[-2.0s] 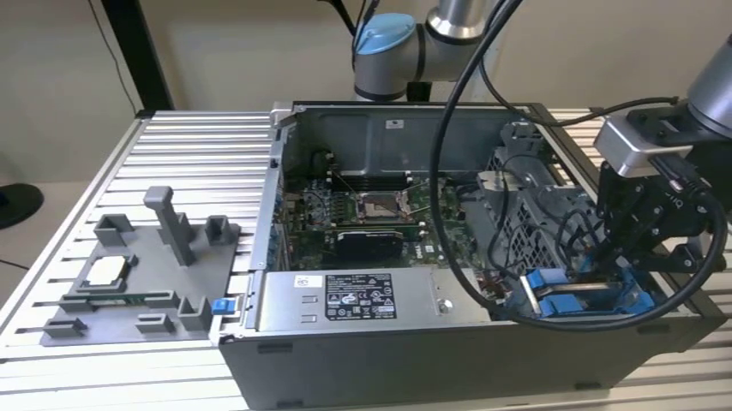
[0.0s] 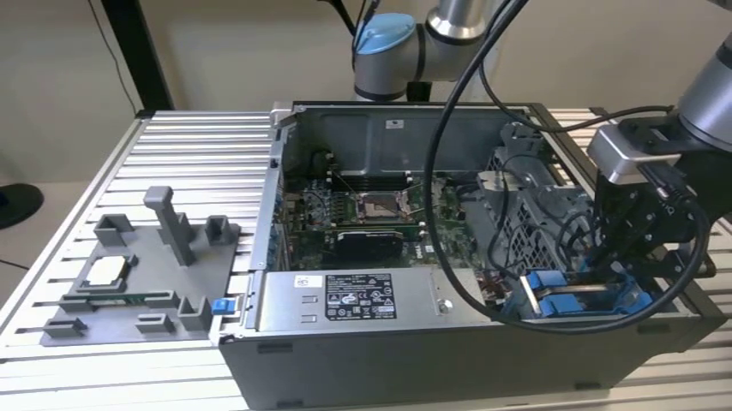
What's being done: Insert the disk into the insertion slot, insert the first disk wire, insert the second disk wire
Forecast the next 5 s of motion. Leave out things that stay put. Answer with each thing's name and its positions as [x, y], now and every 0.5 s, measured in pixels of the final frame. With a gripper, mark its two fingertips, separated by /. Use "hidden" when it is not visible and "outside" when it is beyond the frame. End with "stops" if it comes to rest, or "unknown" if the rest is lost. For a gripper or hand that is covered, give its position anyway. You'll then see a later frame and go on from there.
gripper: [597, 270]/[597, 270] [596, 270]/[596, 270] [601, 264]/[601, 264] [590, 222]/[635, 291] [590, 222]/[635, 291] [590, 222]/[634, 291] [602, 259]/[602, 259] [601, 257]/[601, 257] [600, 260]/[600, 260] stops

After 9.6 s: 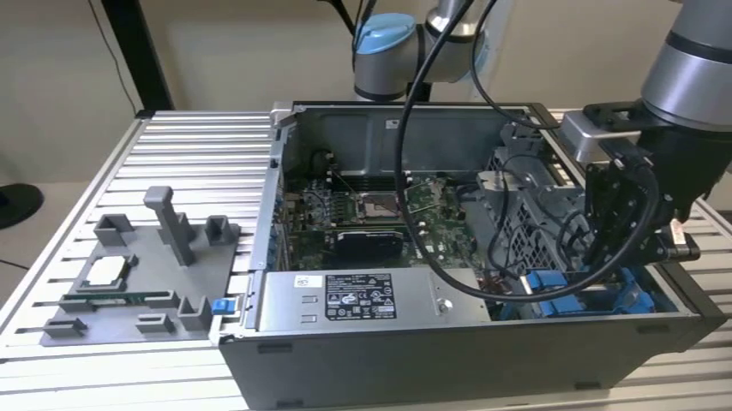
gripper: [595, 267]/[595, 267] [592, 269]/[592, 269] [585, 255]/[602, 281] [580, 229]/[622, 292] [589, 215]/[635, 278] [593, 208]/[641, 272] [595, 208]/[643, 271] [600, 207]/[649, 270] [606, 205]/[656, 268] stops

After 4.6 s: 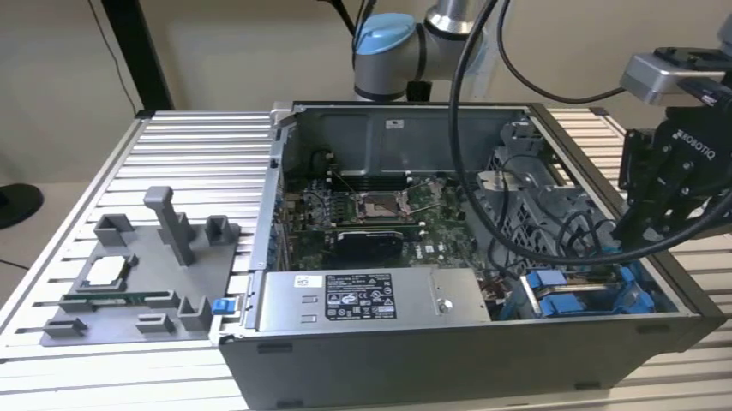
gripper: [610, 205]/[661, 267] [609, 204]/[660, 267] [612, 200]/[660, 264] [618, 197]/[665, 263] [622, 199]/[667, 265] [621, 197]/[663, 264] [621, 200]/[662, 268] [619, 202]/[659, 270] [628, 241]/[628, 241] [628, 241]/[628, 241] [618, 203]/[657, 270]

